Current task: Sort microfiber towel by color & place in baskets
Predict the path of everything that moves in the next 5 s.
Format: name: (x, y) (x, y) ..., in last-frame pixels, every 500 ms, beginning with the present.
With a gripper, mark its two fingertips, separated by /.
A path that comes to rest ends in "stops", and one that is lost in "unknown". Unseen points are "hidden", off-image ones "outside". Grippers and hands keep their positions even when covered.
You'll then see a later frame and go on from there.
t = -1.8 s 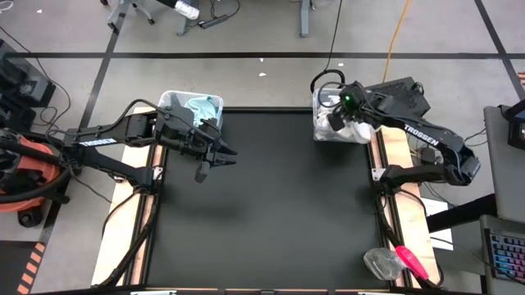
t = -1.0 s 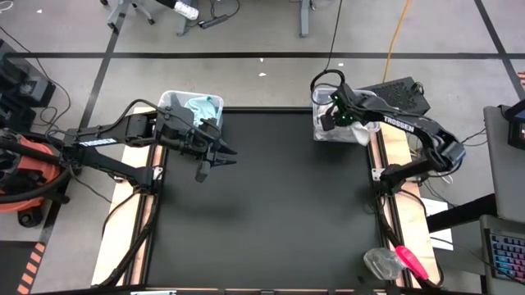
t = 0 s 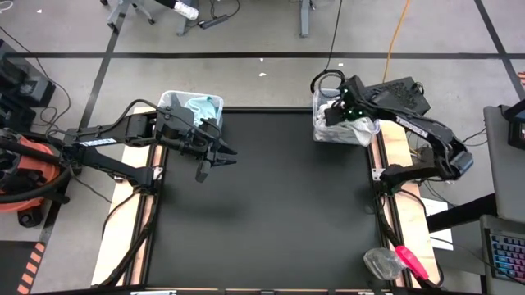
robot's left gripper: (236, 154)/(235, 162) (236, 154)/(235, 162) (240, 147)/(239, 155) (233, 141)/(234, 150) (232, 144)/(233, 152) (236, 144)/(237, 152) (227, 135)/(228, 143) (209, 133)/(210, 142) (194, 133)/(194, 142) (182, 119)/(184, 127) (182, 120)/(185, 127)
robot's right gripper: (336, 115)/(341, 114) (338, 102)/(348, 100) (333, 106)/(341, 101) (342, 120)/(349, 115) (351, 134)/(359, 128) (350, 137)/(357, 130) (355, 132)/(361, 125) (367, 133)/(371, 125) (383, 131)/(385, 125) (394, 138)/(395, 130) (388, 149)/(387, 141)

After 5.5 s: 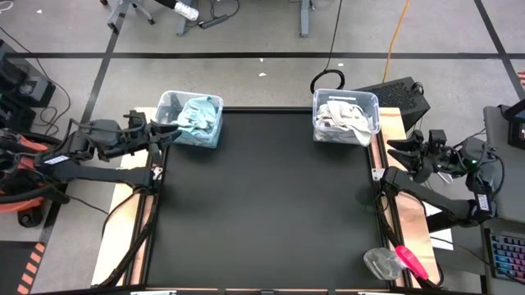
robot's left gripper: (180, 127)/(183, 132) (181, 136)/(183, 141) (185, 141)/(187, 145) (187, 142)/(189, 146) (187, 143)/(189, 147) (187, 144)/(189, 149) (186, 147)/(188, 151) stops
robot's right gripper: (387, 150)/(386, 142) (373, 147)/(371, 140) (359, 145)/(356, 139) (354, 150)/(350, 144) (342, 152)/(340, 146) (335, 157)/(333, 153) (328, 164)/(327, 160) (328, 181)/(325, 177) (327, 182)/(325, 177) (325, 172)/(325, 167) (325, 172)/(325, 167)

